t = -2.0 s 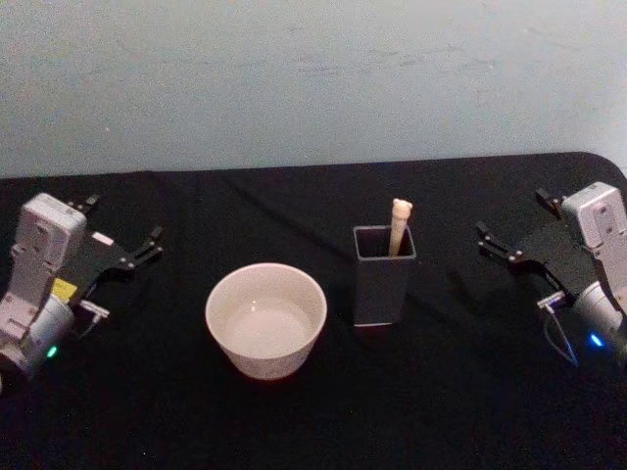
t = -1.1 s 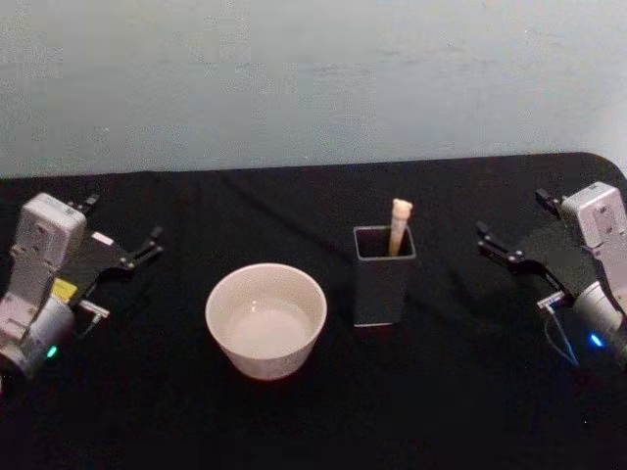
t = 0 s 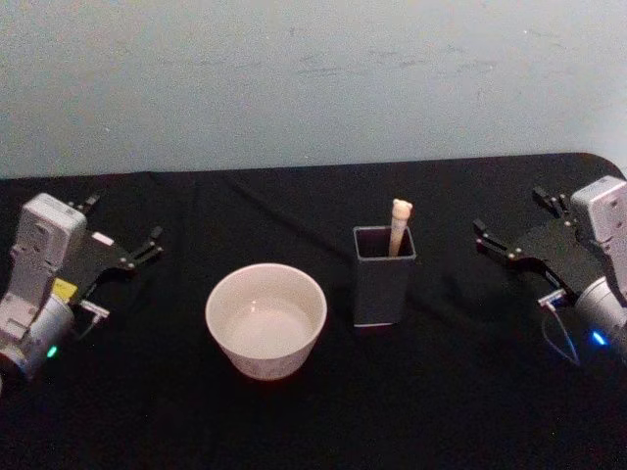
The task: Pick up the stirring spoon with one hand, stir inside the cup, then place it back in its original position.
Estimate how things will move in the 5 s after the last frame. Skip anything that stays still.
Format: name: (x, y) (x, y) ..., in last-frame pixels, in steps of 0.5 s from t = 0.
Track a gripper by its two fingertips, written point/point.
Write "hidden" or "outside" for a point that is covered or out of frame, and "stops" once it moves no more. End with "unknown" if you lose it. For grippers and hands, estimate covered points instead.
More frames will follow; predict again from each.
metal spoon with cream bear-shaped handle: (393, 255) (393, 255) (393, 255) (393, 255) (393, 255) (393, 255) (392, 255) (393, 238) (398, 190) (380, 158) (324, 180)
robot's right gripper: (482, 225)/(538, 194) (444, 233)/(490, 201) (400, 235)/(438, 199) (374, 231)/(410, 194) (372, 231)/(408, 194) (377, 224)/(401, 199) (387, 216)/(396, 208) (387, 206)/(395, 198) (404, 141)/(413, 132) (398, 104)/(408, 94) (318, 134)/(327, 124)

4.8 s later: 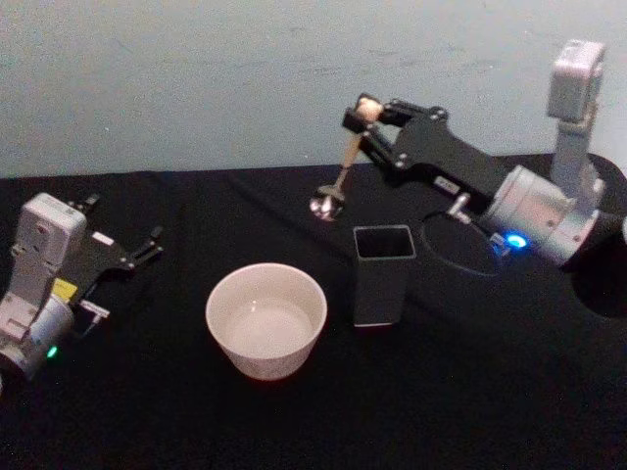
metal spoon with cream bear-shaped handle: (348, 160) (289, 211) (275, 248) (267, 271) (274, 275) (284, 289) (289, 306) (289, 292) (288, 278) (292, 287) (273, 299)
robot's right gripper: (352, 114)/(362, 104) (284, 171)/(292, 160) (262, 212)/(270, 201) (256, 236)/(264, 225) (260, 239)/(267, 227) (284, 244)/(292, 232) (275, 279)/(281, 266) (250, 255)/(258, 243) (272, 235)/(280, 223) (289, 249)/(296, 237) (261, 275)/(268, 262)

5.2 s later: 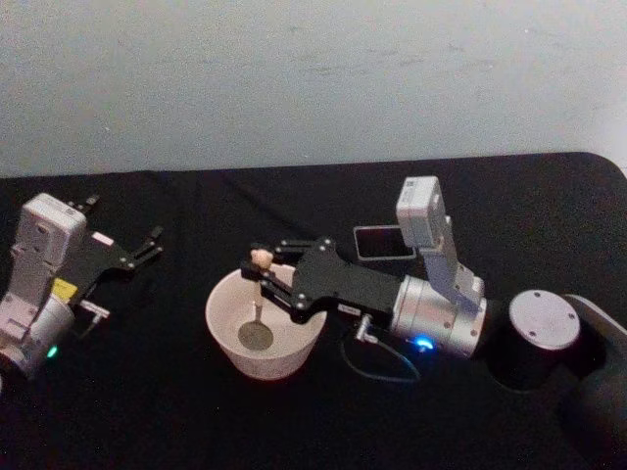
metal spoon with cream bear-shaped handle: (259, 301) (271, 277) (293, 273) (288, 307) (264, 289) (261, 293) (264, 301) (267, 309) (277, 295) (286, 281) (295, 267)
robot's right gripper: (248, 266)/(255, 253) (260, 235)/(268, 224) (280, 235)/(288, 223) (277, 274)/(284, 261) (248, 257)/(255, 245) (264, 238)/(272, 226) (284, 251)/(291, 239) (259, 277)/(266, 263) (252, 240)/(260, 229) (265, 232)/(273, 221) (286, 230)/(294, 219)

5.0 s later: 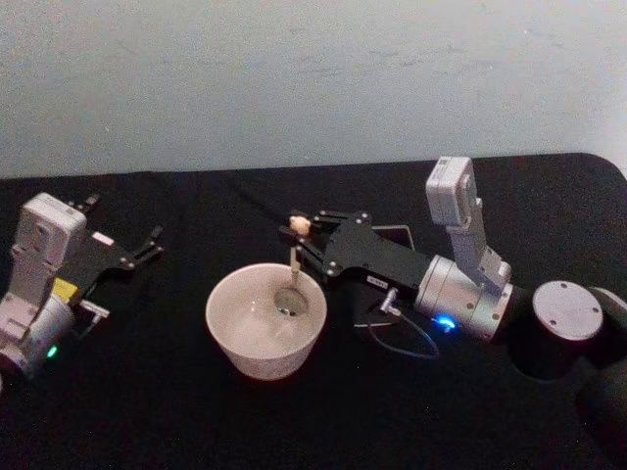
metal spoon with cream bear-shaped handle: (295, 267) (307, 231) (348, 192) (386, 185) (397, 201) (394, 219) (387, 237) (387, 245) (387, 252) stops
robot's right gripper: (286, 230)/(294, 219) (296, 202)/(305, 190) (351, 143)/(360, 129) (394, 145)/(402, 132) (401, 159)/(410, 147) (392, 181)/(401, 171) (384, 199)/(393, 189) (382, 210)/(391, 201) (382, 215)/(391, 206) (381, 215)/(392, 204) (369, 223)/(400, 194)

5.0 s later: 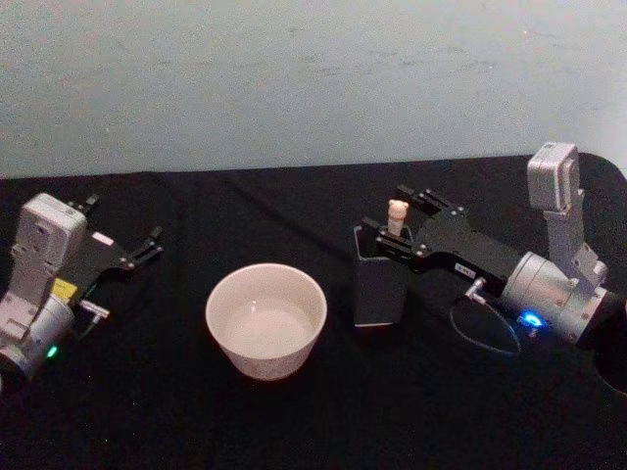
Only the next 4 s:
robot's right gripper: (369, 223)/(400, 194) (365, 228)/(406, 190) (412, 143)/(466, 114) (429, 206)/(483, 183) (426, 220)/(478, 196) stops

